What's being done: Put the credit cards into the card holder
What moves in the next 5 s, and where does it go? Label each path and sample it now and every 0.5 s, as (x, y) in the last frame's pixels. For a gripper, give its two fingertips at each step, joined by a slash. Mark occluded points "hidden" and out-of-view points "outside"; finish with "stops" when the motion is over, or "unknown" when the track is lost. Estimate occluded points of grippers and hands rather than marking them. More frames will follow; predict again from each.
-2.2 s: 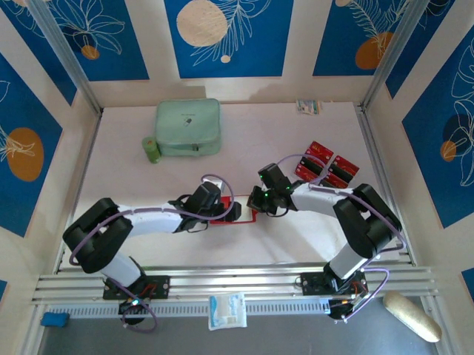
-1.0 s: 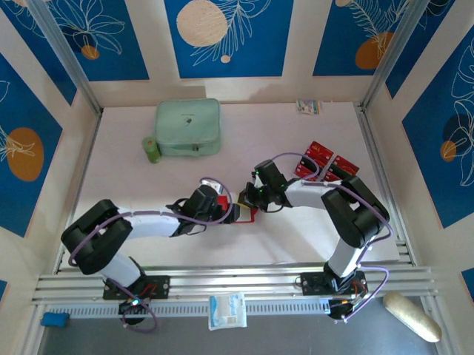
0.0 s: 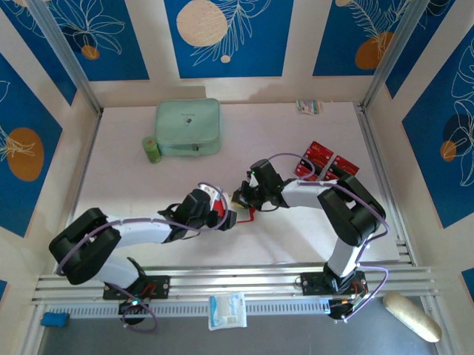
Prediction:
robot's left gripper: (212, 208)/(233, 214) (204, 202)/(225, 209) (196, 195)/(217, 197) (193, 205)/(215, 205) (190, 210)/(213, 212) (188, 208)/(212, 210) (190, 202)/(214, 204) (190, 206)/(213, 208) stops
robot's right gripper: (233, 201)/(233, 201) (226, 199)/(226, 199) (217, 204)/(217, 204) (218, 199)/(218, 199) (218, 196)/(219, 196) (226, 203)/(226, 203) (224, 208)/(225, 208) (229, 196)/(232, 198) (268, 170)/(285, 169) (295, 171)/(310, 169) (337, 158)/(353, 167)

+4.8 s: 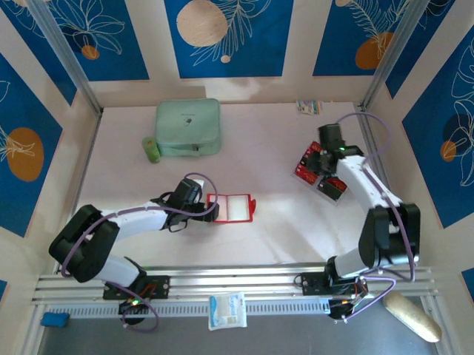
black credit card: (330, 190) (329, 190) (327, 189) (314, 185) (296, 181) (296, 181) (296, 181) (296, 181) (293, 178) (284, 171) (270, 168)
clear rack of red and black cards: (326, 172) (325, 172) (323, 171) (313, 167) (300, 163) stops
robot's right gripper: (315, 166)/(331, 169) (358, 169)/(371, 189) (350, 168)/(357, 188) (326, 168)/(334, 186) (299, 173)/(312, 187) (291, 161)/(300, 163) (296, 168)/(301, 167) (297, 171)/(301, 170) (298, 177)/(301, 177) (297, 177)/(297, 176) (281, 166)/(281, 166)

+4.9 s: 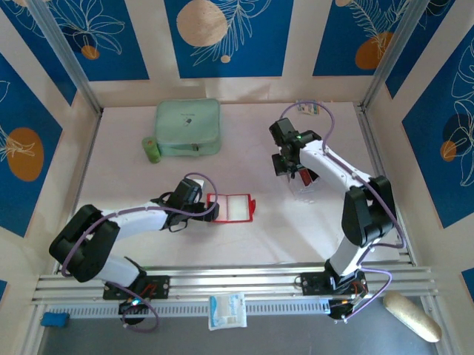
black credit card: (278, 165) (244, 180) (226, 196) (227, 197) (229, 198) (231, 199) (236, 198) (235, 199) stops
robot's right gripper: (288, 168)/(289, 168) (244, 177)/(245, 177) (230, 192)/(231, 192) (228, 200)/(228, 200) (227, 200)/(228, 200) (238, 193)/(238, 193) (242, 196)/(243, 196) (240, 195)/(240, 195) (240, 197)/(240, 197) stops

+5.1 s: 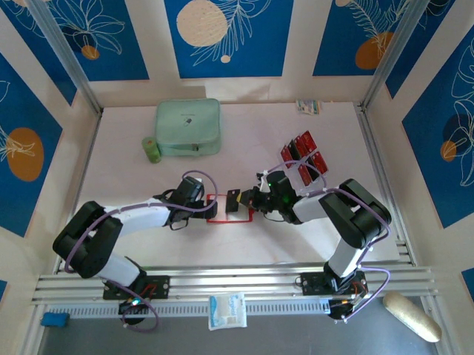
black credit card: (233, 201) (232, 203) (232, 206) (231, 207) (230, 209) (228, 209) (227, 209) (224, 209) (220, 209) stops
robot's right gripper: (239, 199)/(239, 199) (238, 201)/(238, 201) (239, 204)/(239, 204) (237, 205)/(237, 205) (237, 207)/(238, 207) (230, 204)/(234, 207) (236, 202)/(239, 202) (233, 207)/(234, 207) (227, 207)/(227, 207) stops

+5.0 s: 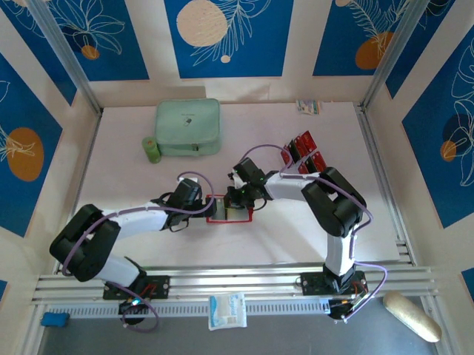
robot's left gripper: (187, 206)/(211, 205) (187, 207)/(210, 204) (186, 207)/(210, 204) (186, 207)/(209, 204) (186, 207)/(210, 203) (186, 208)/(210, 205) (197, 196)/(220, 193) (211, 199)/(235, 198) (208, 202)/(232, 203) (204, 207)/(228, 210) (204, 207)/(228, 209)
robot's right gripper: (226, 206)/(226, 206) (226, 206)/(226, 206) (226, 202)/(226, 202) (228, 207)/(228, 207) (226, 208)/(226, 208) (226, 208)/(226, 208) (231, 195)/(231, 195) (239, 198)/(240, 198) (240, 202)/(240, 202) stops

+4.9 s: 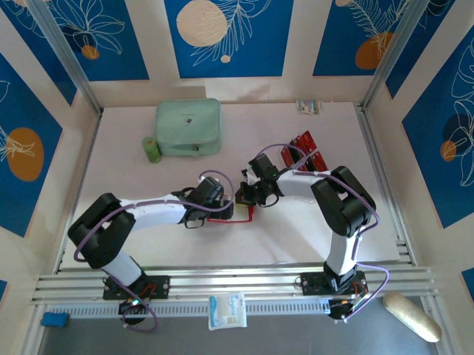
robot's right gripper: (237, 203)/(237, 203) (235, 204)/(236, 204) (235, 203)/(236, 203) (234, 200)/(243, 203) (232, 199)/(241, 202) (231, 198)/(241, 202) (231, 197)/(241, 202) (232, 197)/(243, 202) (232, 196)/(243, 202) (230, 196)/(241, 201) (222, 197)/(234, 201)

